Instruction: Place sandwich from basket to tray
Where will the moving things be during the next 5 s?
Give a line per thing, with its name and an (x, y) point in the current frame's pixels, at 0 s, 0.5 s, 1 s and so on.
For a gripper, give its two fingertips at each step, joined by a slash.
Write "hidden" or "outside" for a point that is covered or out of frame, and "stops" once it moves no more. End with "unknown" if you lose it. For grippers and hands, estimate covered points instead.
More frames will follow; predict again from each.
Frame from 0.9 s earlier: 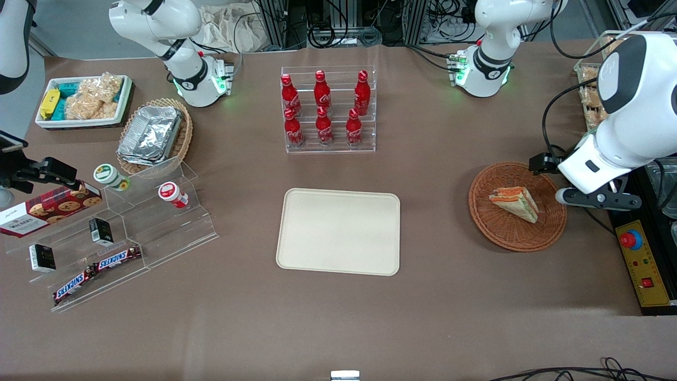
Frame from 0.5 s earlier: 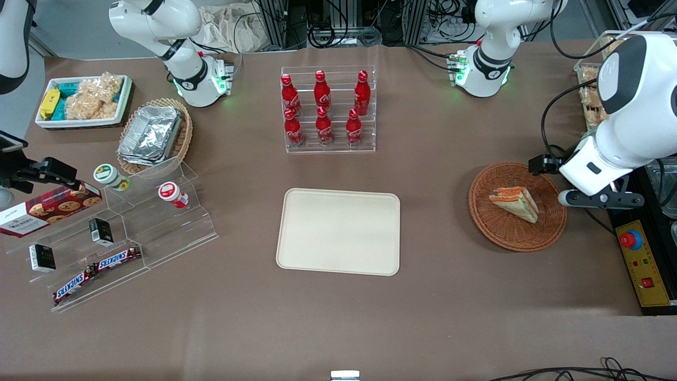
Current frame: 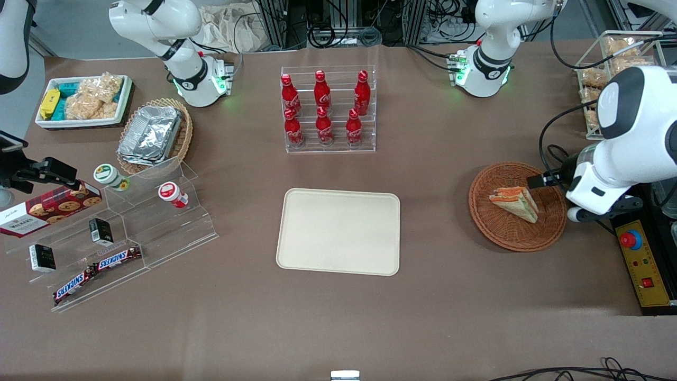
gripper: (532, 186)/(568, 177) (522, 198)/(546, 175) (529, 202)/(548, 179) (532, 201)/(548, 178) (525, 201)/(539, 179) (535, 195)/(550, 172) (537, 201)/(552, 176) (526, 212)/(540, 189) (528, 214)/(542, 190) (529, 214)/(544, 191) (518, 215)/(532, 193)

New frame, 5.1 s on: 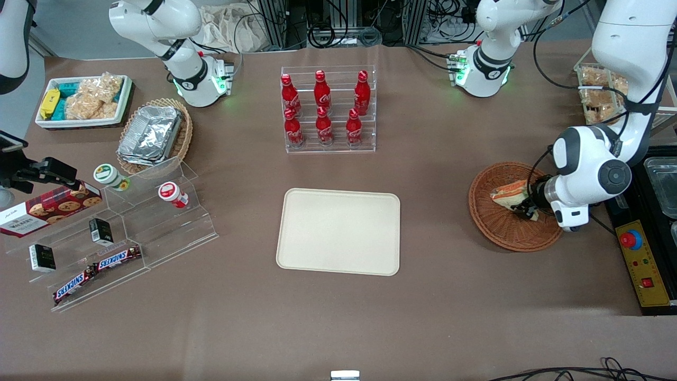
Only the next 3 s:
triangular sandwich: (516, 197) (532, 197) (515, 188) hidden hidden hidden (377, 241)
gripper: (518, 213)/(530, 195) (534, 206)/(540, 198) (514, 190)/(521, 188) (401, 192)/(408, 193) (372, 221)/(378, 221) (373, 234)/(380, 235) (371, 234)/(399, 238)

